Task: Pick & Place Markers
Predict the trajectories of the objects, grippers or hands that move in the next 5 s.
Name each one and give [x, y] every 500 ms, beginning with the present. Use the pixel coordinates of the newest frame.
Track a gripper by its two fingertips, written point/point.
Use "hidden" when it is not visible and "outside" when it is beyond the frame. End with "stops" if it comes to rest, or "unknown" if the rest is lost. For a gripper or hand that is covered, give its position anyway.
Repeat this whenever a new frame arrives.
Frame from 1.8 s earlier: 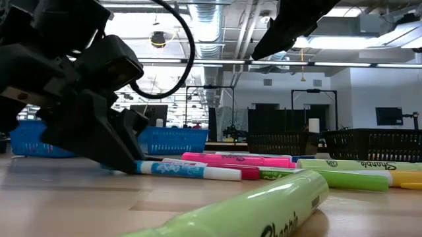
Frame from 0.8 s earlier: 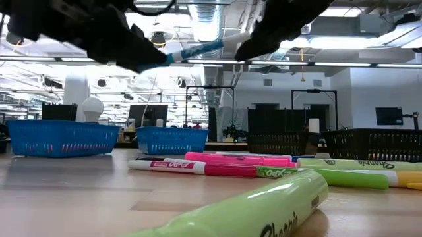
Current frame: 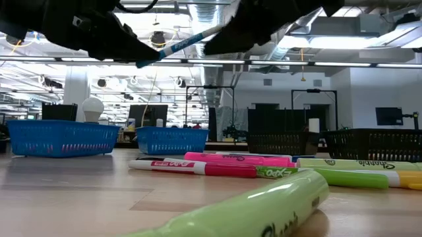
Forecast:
light blue Expo marker: [183, 44] [183, 44] [183, 44] [183, 43] [186, 46] [209, 57] [264, 92] [299, 117] [295, 122] [295, 128] [297, 134]
robot's right gripper: [205, 49]/[204, 53] [198, 39]/[197, 43] [197, 39]/[197, 41] [197, 39]/[197, 41] [198, 44]/[198, 45] [218, 48]/[218, 49] [307, 95]/[308, 95] [293, 113]/[295, 113] [282, 115]/[286, 113] [270, 107]/[277, 104] [284, 115]/[287, 112]

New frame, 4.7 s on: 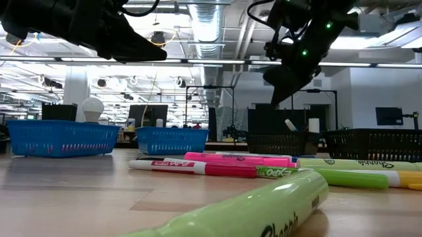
robot's left gripper: [166, 56]/[166, 55] [166, 56]/[166, 55] [166, 56]/[166, 55] [164, 60]/[164, 59] [165, 47]/[163, 43] [165, 45]/[164, 41] [155, 72]/[152, 67] stops
robot's right gripper: [273, 104]/[279, 100] [290, 119]/[292, 117] [282, 141]/[282, 141] [268, 118]/[268, 118] [238, 84]/[239, 85] [241, 88]/[240, 92] [249, 133]/[250, 133] [263, 172]/[264, 170] [270, 159]/[270, 159] [346, 109]/[346, 109] [360, 133]/[361, 131]

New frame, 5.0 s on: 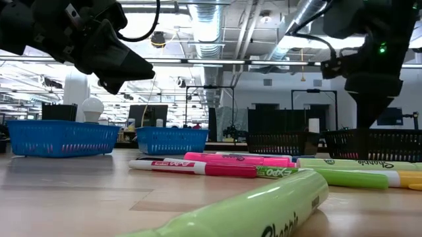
grey marker with pink cap: hidden hidden hidden hidden [273, 139] [338, 122] hidden hidden hidden hidden hidden
grey marker with dark blue cap: [265, 157] [265, 157] [265, 157] [265, 157] [265, 157] [265, 157] [265, 157] [265, 157] [265, 157] [265, 157] [250, 144]
robot's right gripper: [360, 133]/[361, 131] [341, 106]/[343, 108] [293, 131]/[291, 135] [292, 173]/[290, 171] [290, 141]/[289, 141] [370, 105]/[370, 105] [395, 131]/[395, 131] [382, 137]/[382, 136] [349, 114]/[350, 115] [275, 108]/[275, 112] [269, 165]/[269, 164]

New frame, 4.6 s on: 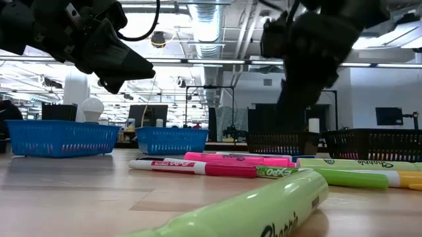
grey marker with dark blue cap: [265, 157] [246, 141] [227, 125] [208, 113] [183, 118] hidden hidden hidden hidden hidden hidden
pink Sharpie highlighter: [237, 160] [237, 160] [237, 160] [237, 160] [237, 160] [237, 160] [237, 160] [237, 160] [237, 160] [243, 159] [256, 158]
green Expo marker: [310, 175] [310, 175] [310, 175] [310, 175] [310, 175] [310, 175] [310, 175] [310, 175] [310, 175] [311, 174] [319, 170]
robot's left gripper: [154, 73]/[152, 68] [154, 74]/[152, 69] [154, 74]/[152, 69] [154, 73]/[152, 68] [154, 73]/[152, 68] [154, 73]/[152, 68] [154, 72]/[151, 67] [167, 66]/[163, 60] [164, 136]/[159, 133] [162, 164]/[158, 164] [160, 164]/[158, 164]
robot's right gripper: [274, 122]/[274, 126] [268, 172]/[268, 170] [255, 160]/[255, 159] [204, 105]/[205, 103] [180, 119]/[181, 118] [177, 112]/[181, 110] [193, 93]/[194, 91] [266, 5]/[262, 13] [289, 66]/[284, 69] [273, 54]/[270, 60] [273, 54]/[270, 59]

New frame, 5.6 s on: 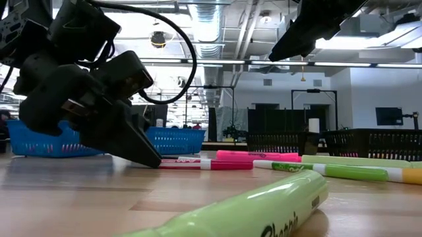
crimson Expo marker: [192, 164] [211, 86] [200, 74] [204, 75] [205, 70] [206, 69] [228, 86] [271, 112] hidden hidden hidden
green Expo marker: [320, 169] [316, 170] [309, 172] stops
robot's left gripper: [160, 166]/[157, 166] [180, 95]/[179, 94] [172, 83]/[171, 82] [180, 79]/[179, 78] [181, 73]/[181, 72] [184, 71]/[184, 70] [185, 71]/[184, 67] [185, 72]/[184, 68] [184, 72]/[184, 68] [184, 73]/[183, 69] [182, 75]/[182, 71]
robot's right gripper: [273, 54]/[270, 59] [265, 73]/[262, 76] [244, 68]/[241, 72] [229, 64]/[228, 68] [227, 63]/[226, 67] [225, 63]/[224, 65] [235, 78]/[235, 78] [294, 109]/[294, 108] [296, 137]/[298, 135] [284, 126]/[286, 124] [267, 114]/[268, 115]

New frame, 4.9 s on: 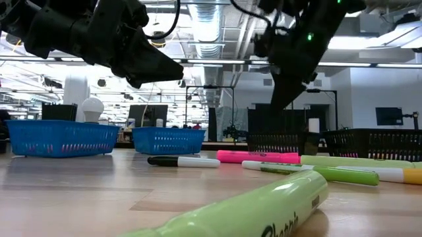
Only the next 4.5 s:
pink Sharpie highlighter: [258, 157] [257, 158] [256, 158] [239, 133] [207, 105] [202, 104] [199, 100] [198, 99] [195, 97] [152, 88]
robot's left gripper: [183, 75]/[182, 71] [182, 75]/[182, 71] [182, 76]/[182, 71] [182, 76]/[182, 71] [181, 72]/[177, 63] [183, 102]/[181, 94] [185, 94]/[183, 89] [185, 93]/[184, 90] [185, 93]/[184, 90] [141, 82]/[141, 78]
robot's right gripper: [270, 116]/[272, 115] [283, 118]/[280, 121] [289, 171]/[287, 171] [270, 142]/[269, 144] [234, 122]/[233, 124] [230, 118]/[229, 120] [226, 114]/[225, 117] [224, 113]/[223, 115] [239, 124]/[237, 129] [244, 127]/[241, 132]

